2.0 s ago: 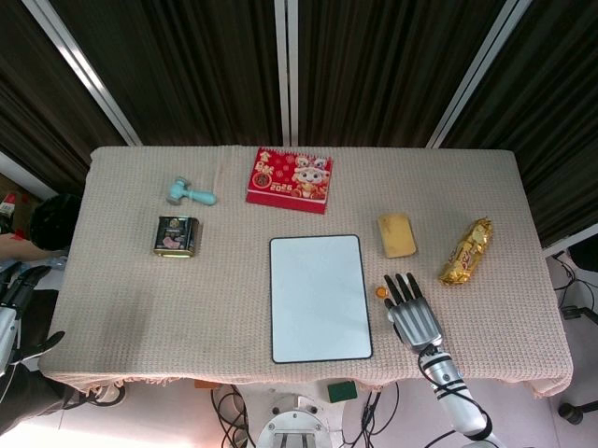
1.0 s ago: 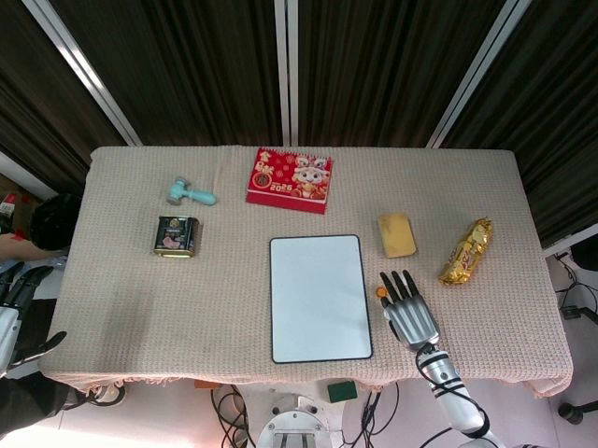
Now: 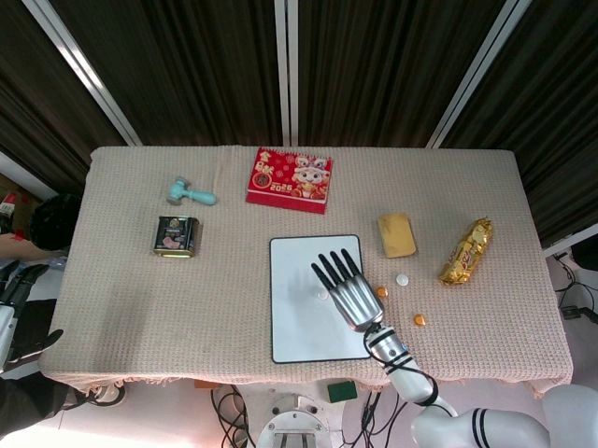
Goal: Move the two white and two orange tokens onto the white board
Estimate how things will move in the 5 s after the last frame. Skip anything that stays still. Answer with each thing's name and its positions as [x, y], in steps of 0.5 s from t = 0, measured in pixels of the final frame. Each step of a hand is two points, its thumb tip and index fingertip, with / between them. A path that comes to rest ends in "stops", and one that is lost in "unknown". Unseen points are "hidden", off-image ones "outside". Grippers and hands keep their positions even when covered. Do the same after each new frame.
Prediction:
right robot hand: [336, 302]/[313, 265] [392, 287]/[380, 260] [404, 286]/[396, 266] [404, 285]/[396, 268] [403, 285]/[396, 267] [387, 289]/[380, 270] [357, 296]/[347, 279] [342, 299]/[332, 282] [337, 299]/[326, 282] stops

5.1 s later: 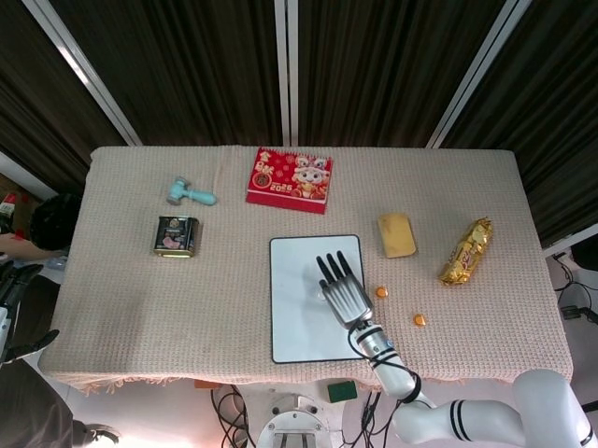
orange round token: [381, 292] hidden [381, 292] [381, 292] [381, 292] [375, 293] [360, 294] hidden [320, 317] stops
right robot hand: [334, 299]/[322, 282] [348, 300]/[329, 269] [385, 297]/[373, 273] [387, 298]/[378, 276] [386, 298]/[377, 277] [379, 297]/[371, 277] [350, 307]/[339, 288] [328, 321]/[309, 297] [360, 319]/[339, 284] [413, 320]/[402, 291] [425, 326]/[418, 303]

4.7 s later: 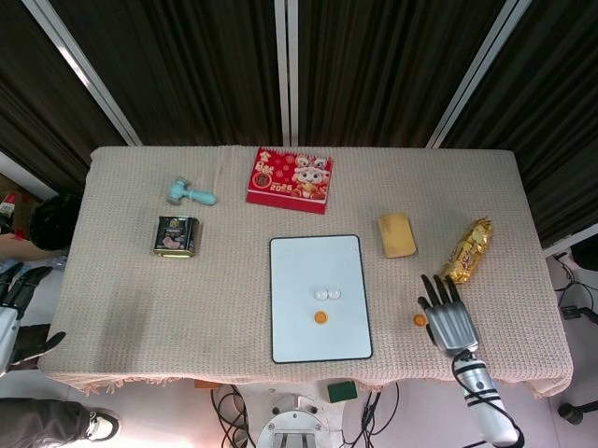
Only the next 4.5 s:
orange round token: [420, 320] [420, 320] [419, 320] [395, 317] [380, 315] hidden hidden hidden hidden [331, 315]
right robot hand: [428, 325]/[420, 299] [423, 327]/[417, 305] [421, 327]/[416, 305] [398, 323]/[390, 302] [368, 321]/[358, 302] [340, 321]/[329, 304] [334, 320]/[322, 303] [333, 321]/[317, 300] [353, 322]/[332, 288] [381, 322]/[361, 276]

